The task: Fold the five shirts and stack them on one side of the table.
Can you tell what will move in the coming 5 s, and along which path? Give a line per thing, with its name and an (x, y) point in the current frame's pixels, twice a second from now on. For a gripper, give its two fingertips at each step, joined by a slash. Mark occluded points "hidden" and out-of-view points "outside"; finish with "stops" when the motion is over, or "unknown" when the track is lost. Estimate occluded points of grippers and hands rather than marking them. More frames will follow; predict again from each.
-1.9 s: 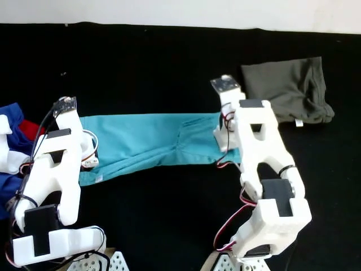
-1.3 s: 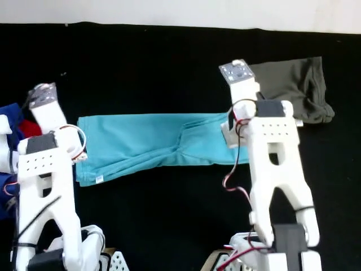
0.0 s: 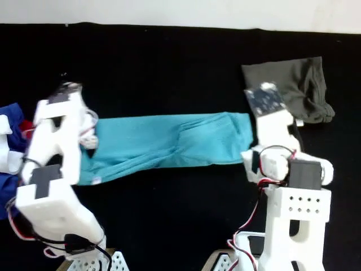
turquoise shirt: (159, 144) (135, 144) (152, 142) (170, 140) (175, 139) stops
left gripper: (91, 154)/(86, 153) (68, 137)/(63, 137) (125, 128)/(120, 127) (184, 132)/(179, 130) (205, 124)/(195, 120) (203, 119)/(188, 113) (201, 144)/(190, 139) (202, 132)/(191, 127) (152, 123)/(140, 120) (123, 119)/(113, 119) (118, 120)/(109, 121)
right gripper: (260, 164)/(283, 160) (265, 188)/(285, 188) (264, 197)/(283, 197) (263, 198)/(283, 198) (263, 198)/(283, 198) (263, 198)/(283, 198) (263, 198)/(283, 198) (263, 198)/(283, 198) (263, 198)/(283, 198) (258, 186)/(279, 185) (249, 166)/(273, 164)

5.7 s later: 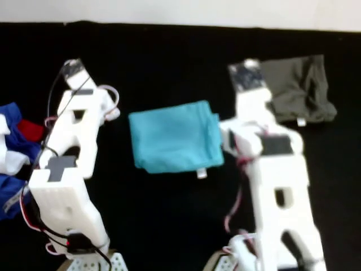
turquoise shirt: (175, 139) (175, 139) (177, 138) (181, 137) (189, 129) (219, 113) (267, 97) (286, 86) (288, 86) stops
right gripper: (236, 138)/(264, 134) (203, 127)/(230, 124) (196, 129)/(220, 126) (204, 129)/(218, 126) (215, 115)/(221, 115) (244, 96)/(250, 96) (293, 83)/(299, 83) (313, 73)/(319, 74) (314, 78)/(322, 79) (313, 82)/(321, 83) (296, 83)/(306, 83)

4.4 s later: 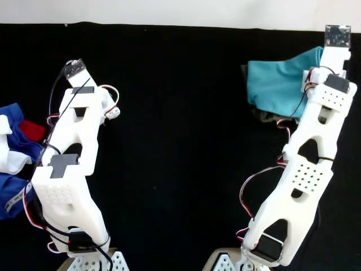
left gripper: (109, 121)/(104, 123) (109, 121)/(104, 123) (109, 121)/(104, 123) (109, 121)/(104, 123) (109, 121)/(104, 123) (109, 121)/(104, 123) (110, 121)/(104, 123) (110, 121)/(104, 124) (70, 136)/(52, 139) outside outside
right gripper: (316, 82)/(324, 83) (300, 83)/(309, 83) (283, 83)/(294, 83) (271, 89)/(284, 87) (279, 102)/(291, 100) (289, 80)/(305, 78) (278, 87)/(298, 84) (243, 164)/(261, 160) (238, 188)/(255, 185) stops

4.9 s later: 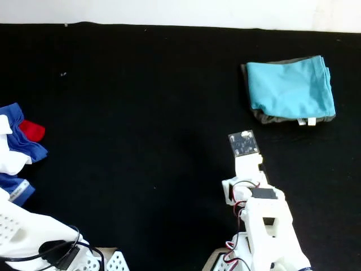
blue printed shirt: (12, 161) (11, 158) (27, 150) (101, 118) (121, 129) (128, 133) (134, 137) (141, 138) (149, 135) (156, 133) (163, 133)
white shirt: (9, 147) (10, 149) hidden hidden (16, 143) stops
left gripper: outside outside (10, 134)/(4, 138) (86, 91)/(78, 92) (112, 107)/(103, 110) (97, 128)/(85, 131) (81, 148)/(66, 153) (71, 161)/(55, 166) (71, 161)/(55, 167) (83, 160)/(66, 164) (113, 158)/(92, 158)
right gripper: (238, 190)/(255, 187) (238, 190)/(255, 187) (238, 190)/(255, 187) (238, 190)/(255, 187) (235, 188)/(252, 184) (217, 177)/(236, 170) (200, 167)/(220, 157) (196, 154)/(213, 144) (211, 137)/(222, 131) (225, 124)/(235, 121) (239, 116)/(255, 114)

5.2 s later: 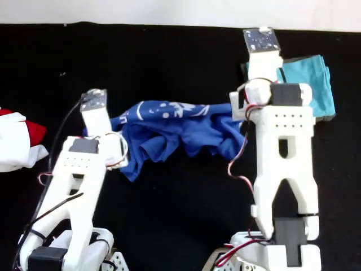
blue printed shirt: (166, 133) (167, 133) (167, 132) (162, 132) (149, 135) (147, 135) (144, 134) (144, 135) (144, 135) (145, 138) (146, 144)
left gripper: (125, 156)/(103, 155) (128, 154)/(112, 152) (122, 146)/(112, 145) (103, 135)/(97, 134) (63, 124)/(58, 125) (54, 126)/(49, 128) (44, 122)/(38, 124) (45, 123)/(40, 125) (47, 126)/(42, 128) stops
right gripper: (244, 113)/(263, 111) (245, 115)/(266, 113) (246, 116)/(267, 113) (234, 120)/(255, 117) (188, 135)/(207, 129) (184, 142)/(200, 135) (202, 139)/(214, 135) (196, 153)/(207, 147) (189, 160)/(200, 154) (205, 158)/(212, 154) (216, 171)/(223, 166)

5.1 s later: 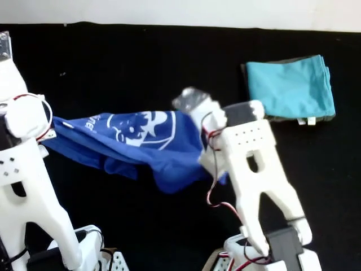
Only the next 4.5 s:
blue printed shirt: (147, 146) (149, 151) (149, 147) (152, 142) (152, 142) (152, 142) (152, 141) (148, 137) (149, 121) (171, 105)
left gripper: (50, 127)/(45, 129) (55, 127)/(50, 129) (56, 125)/(51, 127) (59, 126)/(54, 128) (60, 130)/(55, 131) (60, 129)/(55, 131) (63, 133)/(57, 135) (64, 126)/(58, 128) (44, 96)/(36, 97) (12, 74)/(3, 75)
right gripper: (218, 173)/(225, 168) (202, 186)/(211, 180) (199, 170)/(207, 165) (210, 143)/(221, 138) (202, 149)/(218, 142) (183, 180)/(197, 170) (191, 175)/(200, 169) (214, 144)/(221, 140) (257, 80)/(266, 77) (301, 37)/(315, 30)

